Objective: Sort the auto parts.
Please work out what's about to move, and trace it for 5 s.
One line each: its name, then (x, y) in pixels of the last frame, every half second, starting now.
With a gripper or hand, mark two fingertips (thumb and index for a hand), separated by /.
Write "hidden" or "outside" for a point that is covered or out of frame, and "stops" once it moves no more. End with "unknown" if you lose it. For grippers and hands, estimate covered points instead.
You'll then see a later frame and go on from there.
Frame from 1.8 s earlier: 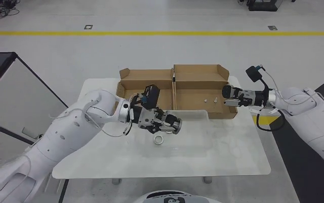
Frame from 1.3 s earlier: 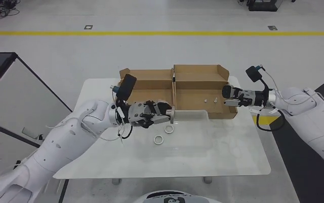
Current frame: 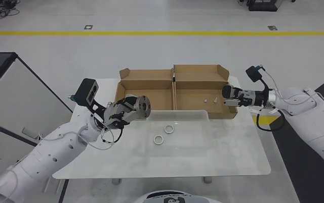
metal flange with holes: (143, 107) (126, 94) (106, 89) (97, 90) (90, 90) (84, 89) (99, 94) (116, 103) (98, 96) (96, 99) (109, 99)
robot's left gripper: (142, 102)/(140, 108) (126, 90)/(123, 96) (107, 85)/(102, 92) (99, 86)/(93, 93) (119, 98)/(115, 105) (87, 85)/(80, 93) (102, 89)/(97, 97) (119, 99)/(116, 107) (98, 92)/(93, 100) (96, 94)/(90, 103) (96, 94)/(90, 103)

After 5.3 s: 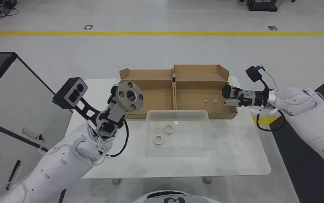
metal flange with holes: (130, 96) (164, 72) (181, 73) (181, 75) (174, 79) (165, 88) (161, 95) (159, 98) (158, 100) (157, 101) (156, 102)
robot's left gripper: (129, 92)/(126, 99) (163, 67)/(163, 72) (180, 71)/(182, 75) (179, 73)/(181, 76) (171, 78)/(173, 81) (163, 86)/(165, 88) (160, 93)/(161, 96) (157, 96)/(158, 99) (156, 98)/(157, 101) (153, 89)/(160, 106) (160, 74)/(169, 95)

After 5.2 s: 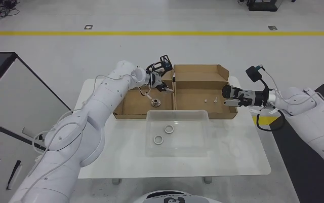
robot's left gripper: (163, 72)/(172, 94) (163, 73)/(173, 94) (165, 73)/(173, 96) (166, 84)/(175, 112) (161, 99)/(173, 126) (169, 106)/(175, 137) (176, 114)/(175, 143) (175, 121)/(173, 135) (173, 122)/(172, 133) (171, 121)/(170, 130) (169, 121)/(169, 132)

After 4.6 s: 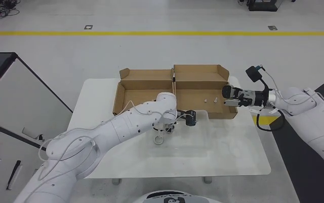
white ring: (169, 129) (169, 130) (170, 132) (170, 132) (170, 132) (170, 132) (173, 128) (176, 123) (175, 119) (167, 111) (154, 99)
robot's left gripper: (170, 122)/(170, 130) (169, 120)/(169, 132) (170, 121)/(169, 136) (170, 123)/(169, 134) (170, 125)/(170, 132) (170, 126)/(169, 132) (170, 125)/(170, 126) (176, 118)/(176, 119) (176, 114)/(176, 115) (171, 110)/(171, 110) (160, 94)/(160, 94)

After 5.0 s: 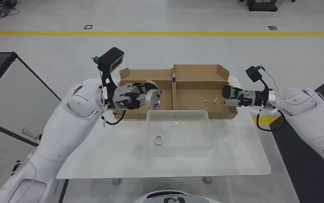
white ring: (154, 99) (137, 106) (131, 100) (83, 98) (93, 102) (87, 106) (86, 106) (85, 106) (71, 101) (69, 98) (136, 92)
robot's left gripper: (160, 94)/(160, 94) (147, 96)/(146, 97) (140, 91)/(140, 92) (80, 85)/(79, 86) (113, 96)/(113, 97) (91, 94)/(90, 95) (99, 95)/(99, 96) (97, 95)/(96, 96) (82, 88)/(81, 89) (83, 88)/(82, 89) (144, 86)/(144, 87)

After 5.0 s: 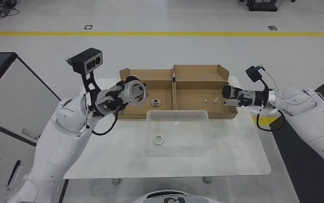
white ring: (136, 92) (172, 82) (169, 85) (161, 81) (155, 87) (148, 93) (144, 98) (143, 101) (145, 102) (145, 102) hidden
robot's left gripper: (144, 86)/(144, 87) (173, 79)/(173, 79) (168, 82)/(168, 82) (160, 78)/(160, 79) (149, 82)/(149, 82) (142, 90)/(142, 90) (141, 97)/(141, 97) (141, 99)/(142, 100) (136, 84)/(152, 100) (147, 74)/(160, 94) (160, 87)/(167, 117)

